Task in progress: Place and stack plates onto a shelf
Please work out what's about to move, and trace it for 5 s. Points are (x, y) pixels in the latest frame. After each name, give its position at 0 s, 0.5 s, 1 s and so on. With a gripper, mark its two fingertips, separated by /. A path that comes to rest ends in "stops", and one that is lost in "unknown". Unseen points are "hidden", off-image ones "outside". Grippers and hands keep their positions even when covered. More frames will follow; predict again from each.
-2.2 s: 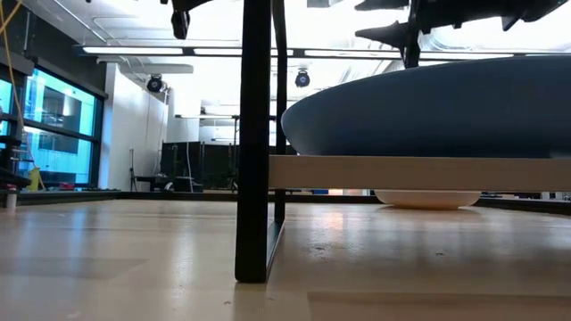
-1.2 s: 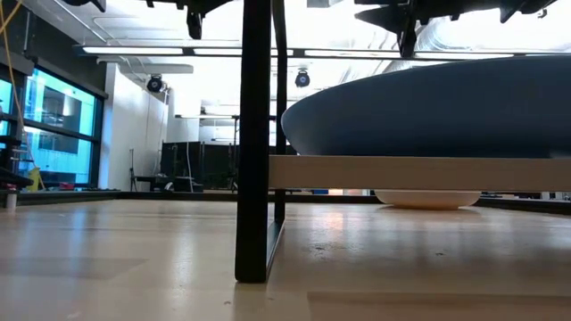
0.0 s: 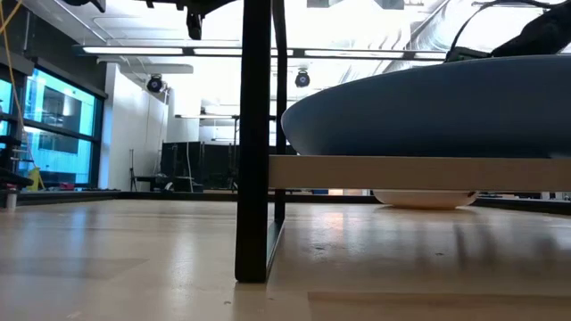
pink plate: (426, 193) (424, 193) (424, 193) (413, 187) (381, 100) (374, 54) (434, 16) (476, 45) (473, 66) (475, 73) (477, 81)
robot's right gripper: (458, 196)/(470, 200) (467, 196)/(479, 200) (470, 205)/(482, 208) (463, 191)/(464, 191) (416, 101)/(416, 101) (404, 80)/(404, 80) (430, 76)/(430, 76) (441, 105)/(441, 105) (422, 131)/(422, 131) (427, 138)/(427, 143) (490, 108)/(482, 129)

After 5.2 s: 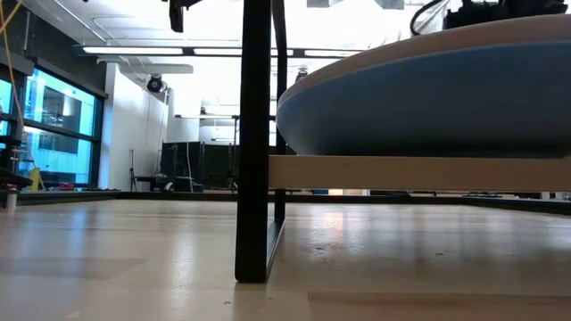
robot's left gripper: outside outside outside outside outside outside (184, 21)/(184, 21) (162, 41)/(162, 41) (157, 36)/(157, 36) (149, 61)/(149, 61) (151, 79)/(151, 79)
robot's right gripper: (511, 111)/(504, 130) (368, 66)/(371, 88) (359, 18)/(360, 36) (385, 22)/(385, 24) (386, 18)/(386, 19) (386, 19)/(386, 19) (387, 19)/(387, 19) (387, 19)/(387, 19) (387, 17)/(387, 17) (388, 18)/(388, 18) (397, 34)/(397, 34)

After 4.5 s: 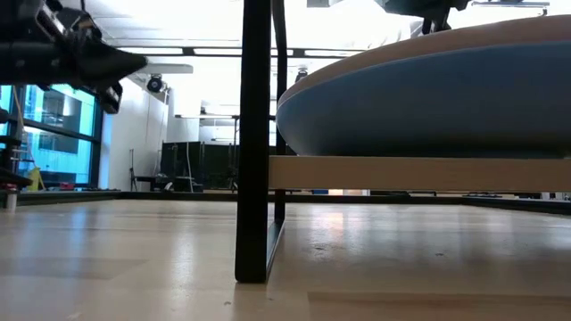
robot's left gripper: (149, 61)/(149, 61) (151, 79)/(151, 79) (151, 78)/(151, 78) (151, 78)/(151, 78) (151, 78)/(151, 78) (150, 77)/(150, 77) (142, 69)/(142, 69) stops
robot's right gripper: (388, 18)/(388, 18) (397, 34)/(397, 34) (429, 42)/(429, 42) (453, 55)/(453, 55) (456, 70)/(456, 70) (457, 83)/(457, 83) stops

